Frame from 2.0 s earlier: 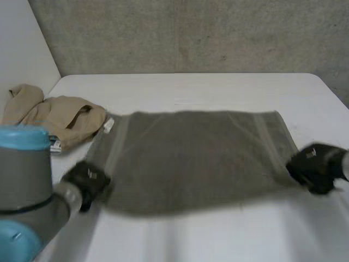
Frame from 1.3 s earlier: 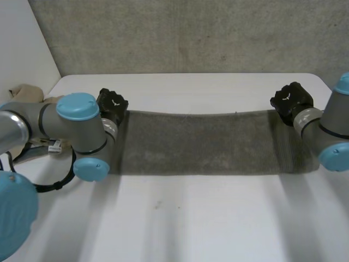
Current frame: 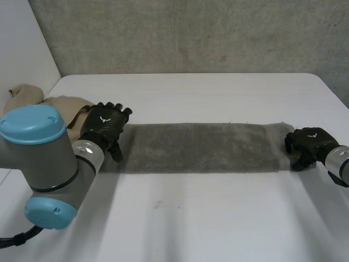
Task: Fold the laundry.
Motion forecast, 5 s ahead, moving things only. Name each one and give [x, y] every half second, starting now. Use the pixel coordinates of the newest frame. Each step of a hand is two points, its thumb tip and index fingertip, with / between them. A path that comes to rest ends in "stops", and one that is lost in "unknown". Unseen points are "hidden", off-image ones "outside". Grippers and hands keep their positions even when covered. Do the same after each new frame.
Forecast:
gray towel: [203, 148] [256, 154] [218, 156] [210, 156] [210, 156] [204, 159] [188, 162] stops
left robot hand: [118, 159]/[130, 111] [118, 163]/[130, 115] [119, 161]/[131, 111] [122, 163]/[135, 113] [124, 165]/[138, 115] [123, 160]/[135, 108] [137, 136]/[146, 82] [174, 188]/[177, 144] [163, 153]/[173, 101] [175, 142]/[197, 79] [172, 145]/[194, 82]
right robot hand: [294, 168]/[288, 151] outside [184, 177]/[152, 149] [256, 179]/[241, 160] [270, 182]/[259, 158] [237, 146]/[224, 126] [187, 174]/[163, 127] [209, 183]/[194, 144] [229, 160]/[215, 116] [244, 181]/[238, 138] [217, 190]/[212, 149]

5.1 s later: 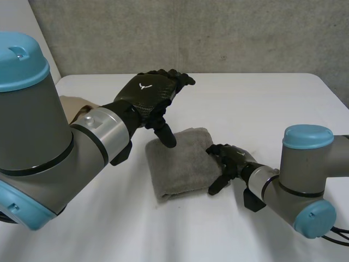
gray towel: [188, 163] [189, 159] [215, 137] [310, 116] [330, 118] stops
khaki shorts: [50, 123] [50, 123] [50, 123] [50, 123] [50, 123] [50, 123] [50, 123] [56, 121] [82, 111] [177, 152] [190, 159]
left robot hand: [172, 145]/[193, 82] [171, 147]/[192, 86] [170, 145]/[190, 85] [170, 143]/[190, 83] [152, 133]/[167, 74] [121, 116]/[129, 58] [85, 110]/[90, 56] [56, 134]/[62, 101] [107, 94]/[113, 79] [155, 152]/[167, 99] [137, 145]/[150, 112]
right robot hand: [212, 192]/[207, 151] [218, 163]/[214, 143] [242, 123]/[234, 107] outside outside outside [267, 107]/[253, 54] [220, 207]/[191, 160] [257, 170]/[238, 122] [260, 182]/[241, 133] [250, 182]/[234, 147]

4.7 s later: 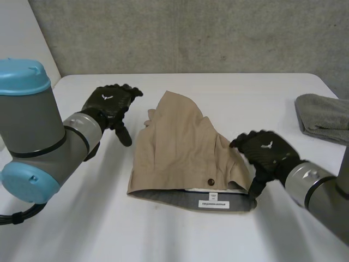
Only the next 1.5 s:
khaki shorts: [187, 159] [191, 159] [192, 153] [192, 147]
left robot hand: [128, 144]/[141, 94] [142, 145]/[155, 123] [132, 151]/[143, 116] [122, 157]/[131, 108]
right robot hand: [252, 195]/[231, 145] [248, 174]/[236, 149] [246, 162]/[231, 130] [245, 151]/[227, 110]

